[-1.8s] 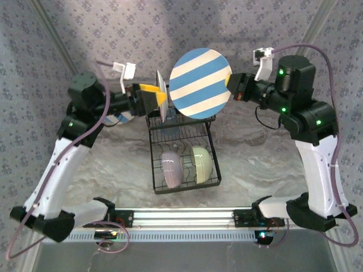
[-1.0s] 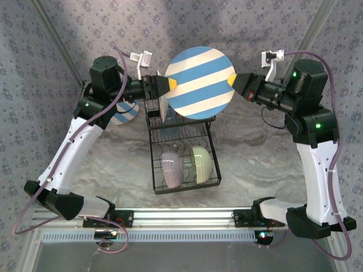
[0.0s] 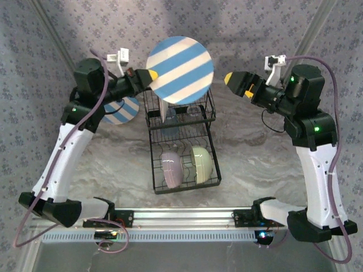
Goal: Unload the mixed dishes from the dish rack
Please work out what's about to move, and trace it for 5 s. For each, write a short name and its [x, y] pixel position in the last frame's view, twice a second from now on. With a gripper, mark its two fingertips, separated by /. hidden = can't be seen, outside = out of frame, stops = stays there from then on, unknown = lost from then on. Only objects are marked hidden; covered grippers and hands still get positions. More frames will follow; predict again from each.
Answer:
blue and white striped plate: [180, 70] [145, 74] [109, 78] [115, 98] [116, 107] [118, 108] stops
robot's left gripper: [156, 75]/[156, 75] [97, 63]/[97, 63] [96, 91]/[96, 91] [103, 108]/[103, 108] [106, 116]/[106, 116] [108, 116]/[108, 116] [110, 115]/[110, 113] [111, 115]/[111, 107] [108, 116]/[112, 101] [106, 121]/[112, 104] [97, 106]/[107, 89]
robot's right gripper: [227, 78]/[240, 85] [217, 95]/[237, 97] [200, 114]/[223, 109] [193, 136]/[212, 126] [196, 139]/[214, 129] [196, 140]/[214, 130] [195, 143]/[213, 132] [195, 143]/[213, 132] [195, 142]/[213, 132] [196, 142]/[215, 132] [189, 134]/[210, 124]

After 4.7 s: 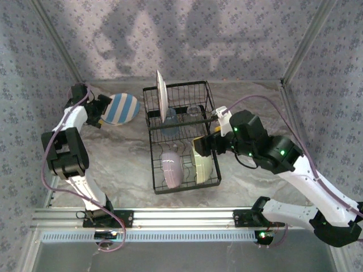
white plate with orange sunburst: [162, 96] hidden hidden hidden hidden hidden hidden hidden hidden hidden [193, 94]
robot's left gripper: [103, 121]/[110, 103] [97, 98]/[109, 83] [109, 128]/[123, 126] [119, 133]/[132, 135] [121, 134]/[134, 137] [121, 134]/[135, 138] [121, 135]/[135, 138] [121, 136]/[135, 138] [121, 136]/[135, 138] [121, 135]/[135, 138] [128, 127]/[138, 129]
robot's right gripper: [195, 141]/[215, 131] [183, 127]/[205, 117] [155, 107]/[177, 96] [148, 99]/[167, 90] [155, 95]/[168, 89] [159, 90]/[163, 89] [162, 86]/[164, 86] [164, 82]/[166, 82] [164, 81]/[165, 81] [178, 79]/[180, 78] [201, 80]/[202, 80]

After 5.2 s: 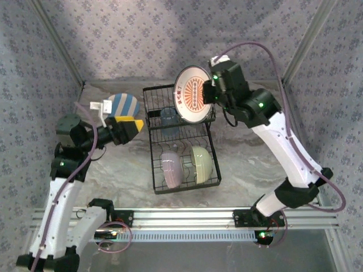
white plate with orange sunburst: [193, 94] [197, 99] [201, 99] [199, 99] [196, 97] [196, 96] [180, 73] [113, 64] [116, 79] [118, 94] [120, 106]
robot's left gripper: [135, 119]/[143, 121] [164, 104]/[173, 104] [168, 102]/[178, 100] [171, 102]/[178, 99] [176, 99]/[176, 99] [174, 96]/[174, 96] [158, 79]/[159, 79] [99, 79]/[99, 79] [104, 107]/[104, 106] [107, 113]/[107, 113] [109, 116]/[109, 115]
robot's right gripper: [209, 84]/[210, 84] [219, 92]/[220, 92] [224, 92]/[225, 92] [222, 92]/[222, 92] [220, 92]/[221, 92] [215, 87]/[223, 92] [214, 92]/[232, 96] [213, 108]/[234, 108] [207, 128]/[226, 124] [205, 146]/[221, 137] [204, 147]/[220, 139]

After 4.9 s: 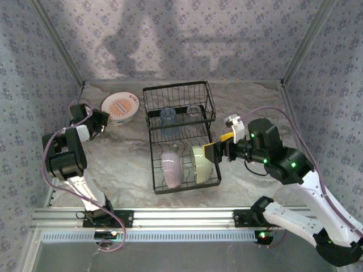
robot's left gripper: [109, 116]/[109, 116] [109, 115]/[109, 115] [109, 115]/[109, 114] [107, 116]/[108, 111] [103, 118]/[107, 102] [93, 111]/[99, 93] [114, 142]/[125, 132] [134, 165]/[147, 159] [141, 166]/[153, 163] [149, 166]/[155, 164] [152, 163]/[155, 163]
robot's right gripper: [204, 147]/[220, 139] [203, 148]/[220, 139] [203, 148]/[220, 140] [203, 148]/[220, 140] [205, 148]/[223, 141] [203, 152]/[224, 147] [197, 161]/[218, 158] [192, 164]/[212, 161] [191, 164]/[210, 163] stops

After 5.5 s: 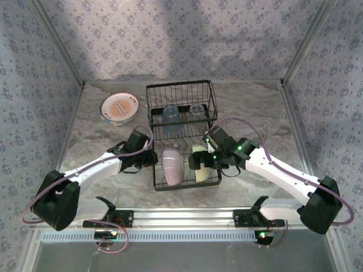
black wire dish rack: [184, 134] [185, 133] [187, 132] [191, 130] [195, 129] stops
pale green bowl: [202, 163] [203, 163] [205, 162] [208, 159] [212, 158] stops
robot's left gripper: [155, 161]/[156, 161] [156, 160]/[157, 159] [157, 158]/[159, 157] [160, 155]/[162, 155] [165, 154]/[166, 153] [166, 152]/[168, 152] [165, 155]/[170, 154] [165, 161]/[171, 159] stops
robot's right gripper: [192, 165]/[211, 164] [193, 164]/[213, 164] [196, 163]/[212, 163] [198, 160]/[214, 160] [203, 157]/[220, 156] [207, 155]/[223, 153] [210, 154]/[226, 152] [208, 153]/[229, 151] [206, 156]/[226, 155] [202, 155]/[221, 156] [204, 155]/[220, 156]

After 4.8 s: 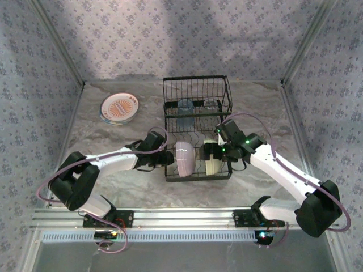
pale green bowl: [213, 157] [214, 157] [215, 156] [218, 156] [220, 155] [221, 151] [219, 144] [216, 136] [213, 131] [211, 129] [211, 128]
robot's left gripper: [165, 162]/[172, 160] [166, 162]/[172, 161] [166, 163]/[172, 162] [167, 162]/[173, 161] [161, 155]/[171, 153] [151, 146]/[161, 142] [163, 140]/[172, 138] [182, 130]/[189, 130] [190, 127]/[197, 127] [195, 128]/[199, 128] [198, 127]/[198, 127]
robot's right gripper: [202, 155]/[221, 156] [204, 154]/[220, 155] [206, 154]/[222, 154] [209, 154]/[226, 153] [211, 153]/[228, 153] [213, 149]/[229, 151] [217, 142]/[229, 146] [221, 131]/[229, 138] [221, 128]/[225, 136] stops

